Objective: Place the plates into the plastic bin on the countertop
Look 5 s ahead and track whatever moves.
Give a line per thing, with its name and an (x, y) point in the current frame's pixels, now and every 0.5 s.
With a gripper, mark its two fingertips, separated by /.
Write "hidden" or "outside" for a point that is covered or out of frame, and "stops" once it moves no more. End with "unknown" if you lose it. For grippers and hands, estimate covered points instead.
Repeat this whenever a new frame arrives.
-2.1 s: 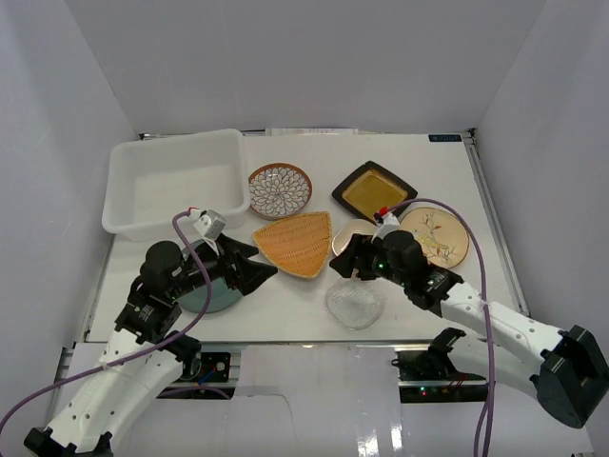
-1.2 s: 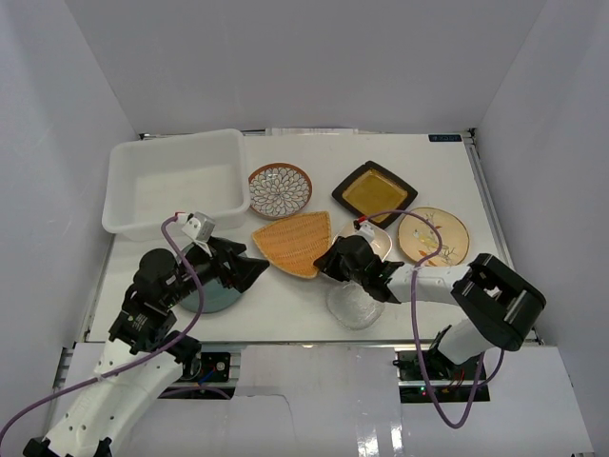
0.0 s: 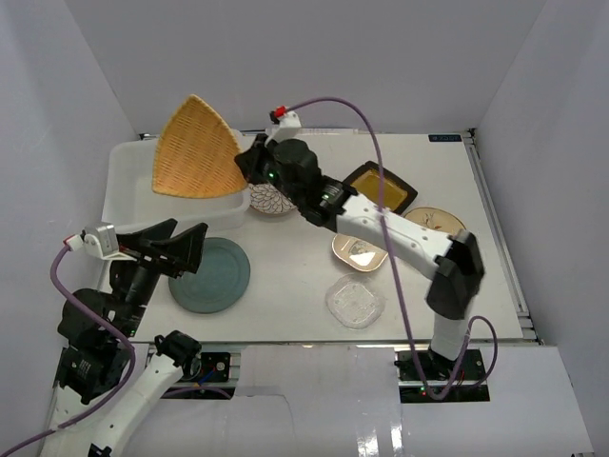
woven triangular plate: (194, 154) (175, 175) (182, 193) stops
flower-patterned plate with brown rim: (279, 188) (279, 188) (279, 188) (279, 188) (279, 187) (281, 189) (294, 193) (312, 195) (306, 218) (304, 218) (269, 207)
robot's left gripper: (176, 217)/(205, 221) (183, 220)/(212, 222) (190, 223)/(219, 224) (202, 223)/(230, 224) (211, 235)/(239, 236) (212, 237)/(241, 238) (225, 234)/(253, 235) (255, 228)/(278, 227) (267, 226)/(275, 225) (273, 219)/(273, 219) (228, 181)/(228, 181)
robot's right gripper: (237, 157)/(239, 157) (208, 184)/(210, 184) (202, 184)/(217, 185) (231, 173)/(240, 172) (299, 197)/(320, 204) (302, 194)/(307, 197) (326, 192)/(327, 192) (343, 193)/(344, 193) (336, 214)/(336, 214) (336, 217)/(336, 217) (326, 218)/(342, 218)

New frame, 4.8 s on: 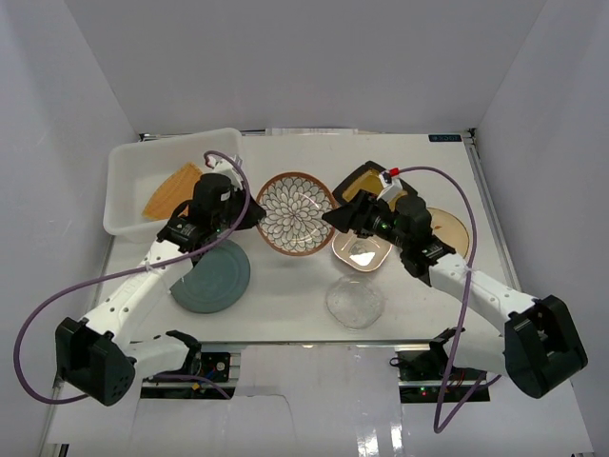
flower-patterned plate with brown rim: (296, 213) (233, 199) (186, 189) (185, 194) (181, 194) (181, 194) (181, 194) (181, 194) (181, 194) (181, 194) hidden
teal round plate: (209, 275) (209, 275) (209, 275) (209, 275) (220, 271) (271, 255) (285, 252) (286, 249) (243, 176) (196, 177) (184, 188)
robot's left gripper: (262, 210)/(262, 210) (168, 179)/(168, 179) (165, 205)/(168, 201) (152, 201)/(166, 177) (169, 198)/(185, 175) (212, 213)/(231, 202) (242, 256)/(254, 245) (260, 247)/(260, 247) (223, 173)/(223, 173) (170, 186)/(170, 186) (160, 205)/(171, 182)
robot's right gripper: (323, 214)/(338, 217) (323, 233)/(340, 232) (271, 270)/(289, 266) (237, 272)/(250, 275) (246, 273)/(247, 274) (311, 256)/(311, 257) (326, 244)/(326, 244) (323, 243)/(325, 249) (339, 239)/(342, 240) (347, 252)/(361, 251) (351, 252)/(369, 253)

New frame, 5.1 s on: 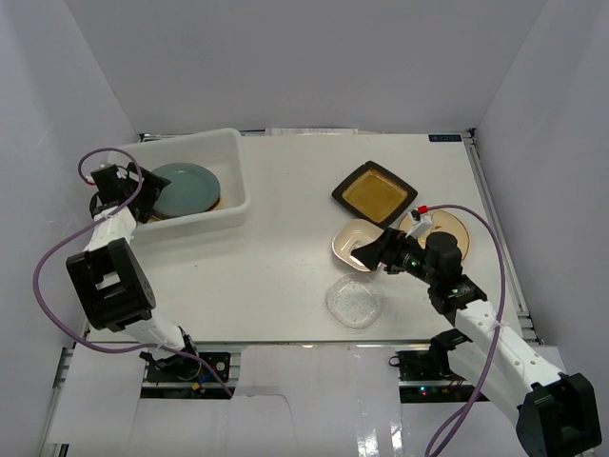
beige plate with bird design: (433, 238) (433, 238) (433, 238) (437, 238) (440, 236) (407, 214) (364, 213) (345, 213) (200, 142) (187, 183) (181, 188)
robot's left gripper: (156, 205)/(168, 181) (144, 204)/(166, 183) (236, 193)/(261, 188) (276, 244)/(295, 250) (288, 250)/(306, 257) (309, 234)/(325, 233) (328, 221)/(339, 217) (323, 216)/(324, 216) (181, 160)/(181, 160) (174, 198)/(174, 197) (149, 205)/(165, 182)
robot's right gripper: (353, 251)/(371, 252) (370, 240)/(391, 247) (435, 231)/(453, 251) (449, 259)/(457, 274) (468, 258)/(468, 259) (448, 223)/(448, 223) (400, 214)/(401, 215) (386, 214)/(397, 224) (373, 222)/(388, 229) (371, 223)/(387, 234) (379, 214)/(396, 228)

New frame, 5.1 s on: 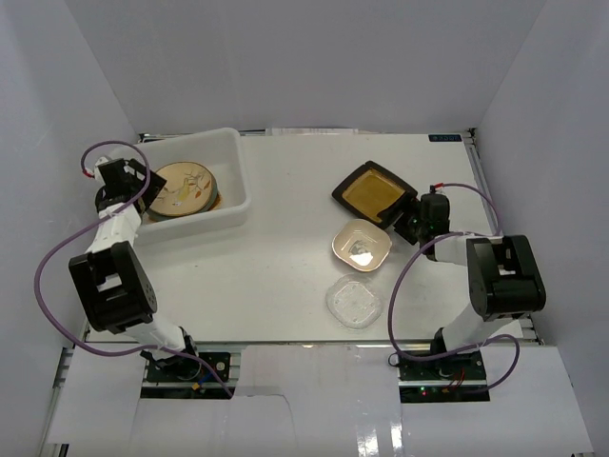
black and amber square plate: (374, 194) (371, 192) (370, 193) (355, 196) (332, 210) (281, 193) (182, 166) (180, 182) (175, 187) stops
small cream square dish: (362, 246) (362, 246) (361, 248) (361, 248) (361, 248) (361, 248) (361, 248) (361, 248) (361, 248) (363, 243) (359, 231)
robot's left gripper: (145, 205)/(162, 182) (157, 191)/(181, 172) (254, 183)/(275, 177) (299, 202)/(317, 198) (312, 207)/(313, 206) (253, 175)/(254, 174) (165, 181)/(165, 179) (155, 196)/(162, 182) (145, 197)/(165, 175) (191, 185)/(217, 170) (324, 226)/(343, 229)
robot's right gripper: (380, 214)/(396, 227) (384, 209)/(386, 212) (401, 202)/(402, 203) (378, 211)/(378, 212) (366, 219)/(367, 221) (368, 215)/(376, 219) (369, 227)/(383, 232) (377, 235)/(395, 244) (372, 246)/(389, 255) (385, 241)/(385, 241) (381, 232)/(381, 232)

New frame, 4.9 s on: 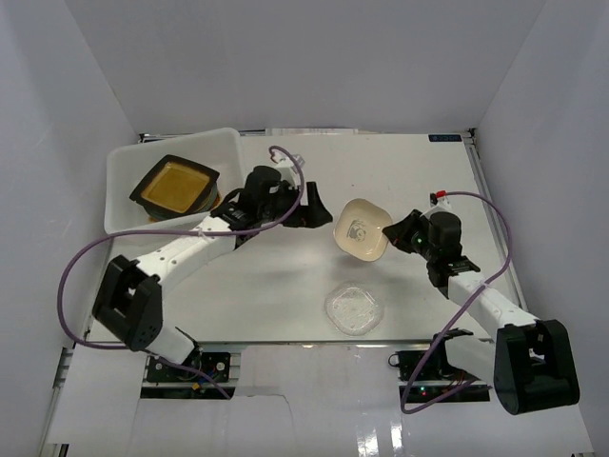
small cream square dish: (363, 229) (349, 236) (256, 162) (180, 173) (173, 177) stops
clear glass plate: (354, 308) (354, 308) (354, 308) (354, 308) (347, 305) (345, 279) (346, 261) (306, 218) (215, 151) (179, 175) (175, 177)
robot's left gripper: (307, 216)/(331, 218) (329, 233)/(329, 233) (238, 171)/(238, 171) (163, 192)/(164, 190) (148, 199)/(166, 175) (268, 208)/(295, 204) (314, 266)/(327, 266) (309, 239)/(309, 239) (177, 164)/(177, 164) (158, 190)/(163, 183) (153, 190)/(170, 166)
robot's right gripper: (384, 229)/(384, 229) (368, 233)/(385, 237) (369, 260)/(391, 262) (359, 286)/(378, 285) (366, 291)/(368, 291) (367, 266)/(367, 266) (368, 250)/(368, 250) (359, 246)/(382, 247) (355, 266)/(377, 266) stops

